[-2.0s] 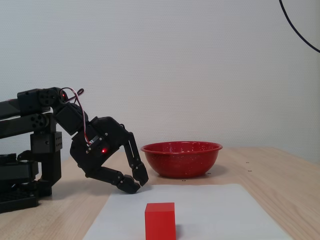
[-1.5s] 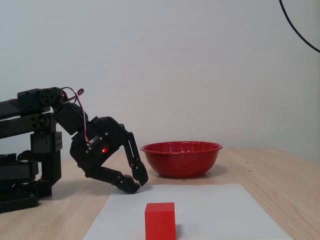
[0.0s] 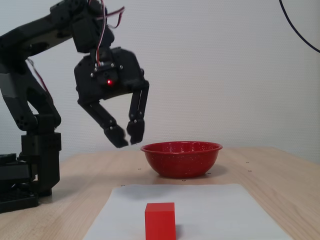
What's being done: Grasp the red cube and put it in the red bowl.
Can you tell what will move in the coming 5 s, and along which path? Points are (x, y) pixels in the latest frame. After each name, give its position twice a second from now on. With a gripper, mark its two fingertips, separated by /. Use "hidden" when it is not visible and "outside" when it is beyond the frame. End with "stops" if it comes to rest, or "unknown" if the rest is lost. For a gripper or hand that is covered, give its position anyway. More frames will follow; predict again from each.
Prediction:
red cube: (161, 222) (161, 222) (161, 222) (161, 222) (161, 222) (161, 222) (161, 222) (161, 222) (161, 222) (162, 217) (165, 204)
black robot gripper: (125, 146)/(134, 143) (120, 154)/(130, 152) (110, 167)/(137, 165) (101, 189)/(163, 181) (105, 204)/(185, 193) (112, 213)/(193, 201) (114, 221)/(194, 211) (117, 229)/(194, 219) (128, 233)/(190, 224) (140, 227)/(186, 221) (145, 214)/(187, 209)

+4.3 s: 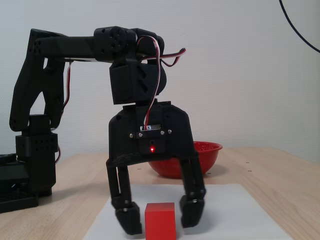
red cube: (161, 222) (164, 209) (167, 196) (180, 166) (195, 116) (192, 100) (178, 98) hidden hidden hidden hidden
black robot gripper: (138, 233)/(186, 226) (143, 219)/(187, 214) (149, 205)/(188, 201) (163, 175)/(198, 169) (181, 126)/(209, 115) (180, 111)/(203, 98) (169, 108)/(188, 96) (162, 113)/(178, 103) (158, 122)/(173, 115) (155, 128)/(168, 123) (159, 119)/(168, 115)

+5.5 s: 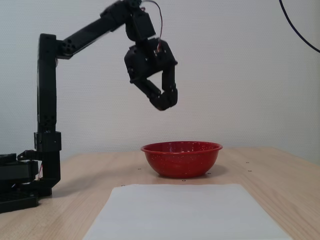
black robot gripper: (163, 109)/(168, 107) (158, 98)/(163, 95) (157, 114)/(163, 109) (154, 138)/(161, 132) (157, 155)/(163, 148) (166, 169)/(170, 161) (162, 170)/(166, 161) (143, 190)/(147, 186) (138, 192)/(142, 188) stops

